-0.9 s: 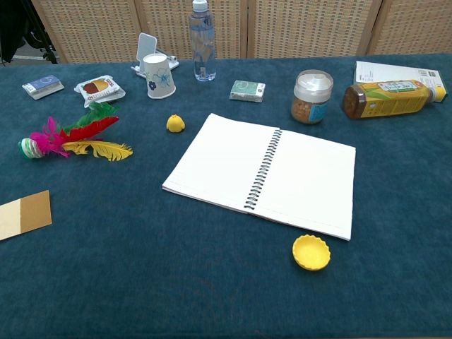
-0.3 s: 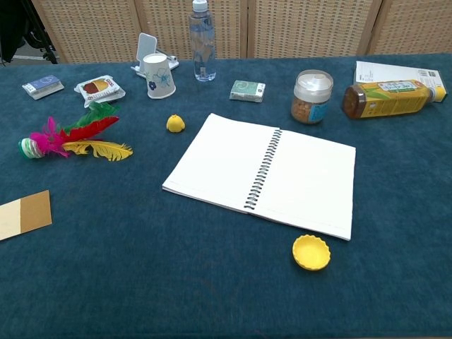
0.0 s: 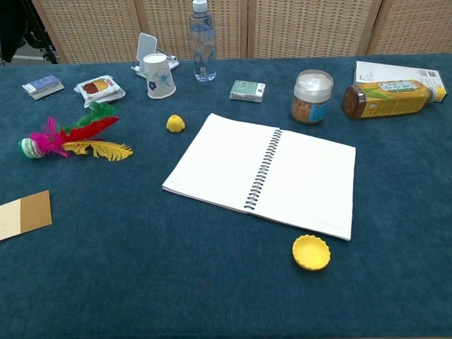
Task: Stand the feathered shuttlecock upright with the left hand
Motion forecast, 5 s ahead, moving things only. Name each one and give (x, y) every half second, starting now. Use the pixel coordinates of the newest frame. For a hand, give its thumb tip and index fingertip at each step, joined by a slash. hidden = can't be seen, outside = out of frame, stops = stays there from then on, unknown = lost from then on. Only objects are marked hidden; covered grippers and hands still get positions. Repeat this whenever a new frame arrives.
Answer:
colorful feathered shuttlecock: (75, 136) (75, 136) (75, 136) (75, 136) (75, 136) (75, 136) (75, 136) (75, 135) (74, 131) (90, 105) (85, 97)
left five-fingered robot hand: outside outside (0, 109)/(13, 76) (66, 109)/(75, 88) (88, 122)/(94, 105) (95, 125)/(99, 110) (102, 126)/(104, 115) (100, 123)/(101, 117) (97, 113)/(97, 108) (88, 71)/(89, 66) (69, 59)/(69, 54)

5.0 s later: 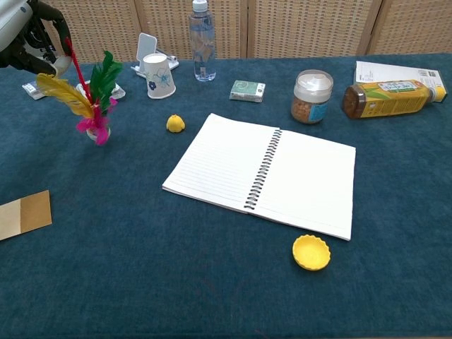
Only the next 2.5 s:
colorful feathered shuttlecock: (85, 97) (69, 100) (56, 103) (49, 105) stops
left five-fingered robot hand: (69, 59)/(69, 54) (41, 72)/(41, 66) (19, 76)/(17, 70) (21, 66)/(0, 62) outside outside

